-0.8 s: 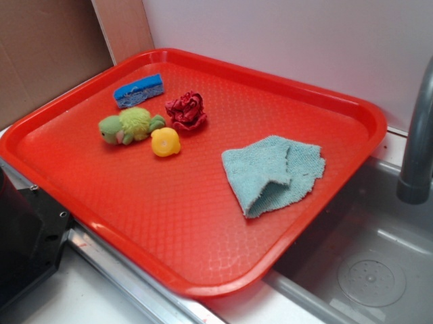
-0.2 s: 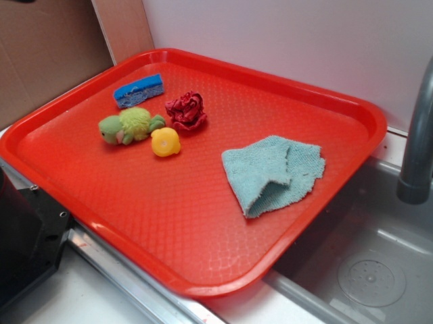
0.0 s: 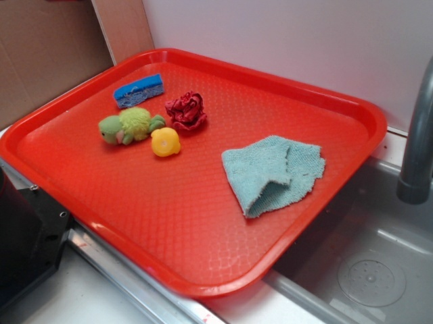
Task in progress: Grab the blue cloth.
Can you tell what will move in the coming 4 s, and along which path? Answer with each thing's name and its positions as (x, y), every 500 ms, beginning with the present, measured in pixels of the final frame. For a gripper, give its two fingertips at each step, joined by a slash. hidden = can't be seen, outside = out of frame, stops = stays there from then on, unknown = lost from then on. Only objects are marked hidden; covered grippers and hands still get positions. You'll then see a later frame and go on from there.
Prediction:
light blue cloth: (272, 173) (272, 173) (272, 173) (273, 173) (274, 173) (276, 173) (276, 172) (246, 132) (199, 65)
robot's right gripper: outside/(68, 2) (113, 62)/(185, 47) (188, 147)/(255, 128) (205, 224)/(263, 199) (233, 245)/(279, 210) (256, 235)/(279, 214) (265, 223)/(276, 212) (241, 132)/(257, 125) (176, 22)/(193, 19)

